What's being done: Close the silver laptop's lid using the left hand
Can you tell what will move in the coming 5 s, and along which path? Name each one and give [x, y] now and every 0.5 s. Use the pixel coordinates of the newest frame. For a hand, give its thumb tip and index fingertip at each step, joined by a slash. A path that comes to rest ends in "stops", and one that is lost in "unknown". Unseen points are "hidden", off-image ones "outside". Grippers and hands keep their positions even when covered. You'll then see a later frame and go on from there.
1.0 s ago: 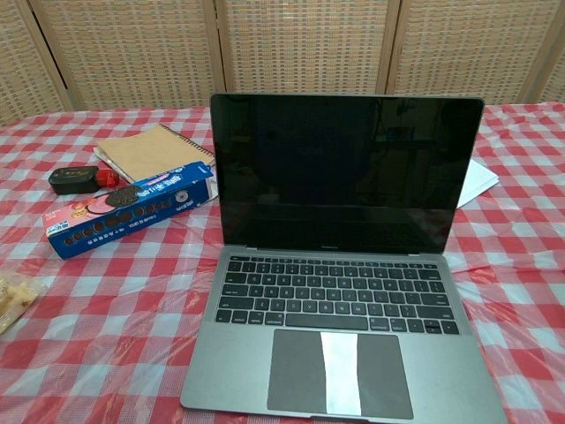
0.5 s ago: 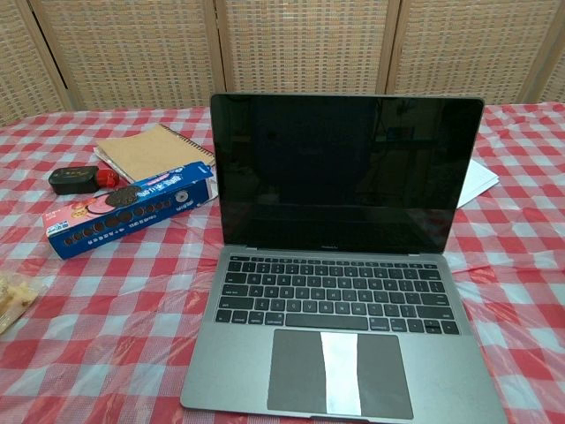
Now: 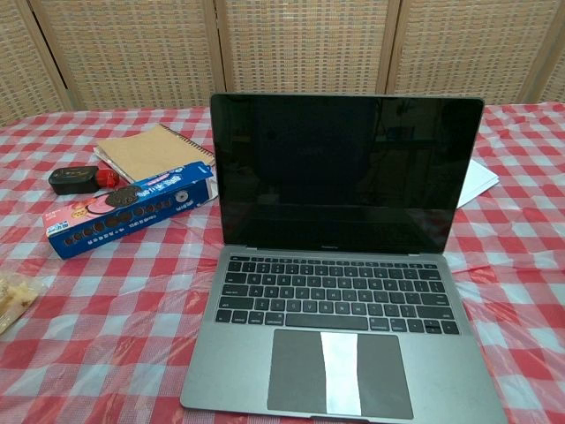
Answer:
silver laptop: [343, 260] [343, 260] [343, 260] [343, 260] [343, 260] [343, 260] [343, 260] [343, 264] [343, 279] [343, 306] [344, 327]
five-fingered robot hand: outside outside outside [107, 17]/[188, 12] [229, 8]/[290, 13] [288, 43]/[338, 59] [316, 62]/[355, 98] [325, 68]/[355, 125] [322, 90]/[351, 156] [301, 136]/[331, 207] [289, 184]/[318, 258]

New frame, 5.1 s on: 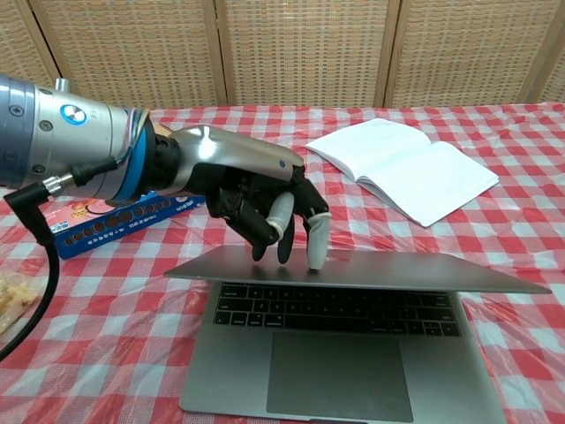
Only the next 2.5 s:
five-fingered robot hand: [287, 194]/[315, 268] [276, 235]/[302, 307] [263, 268]/[285, 339] [248, 276]/[275, 329] [238, 256]/[282, 271] [92, 220]/[137, 120]

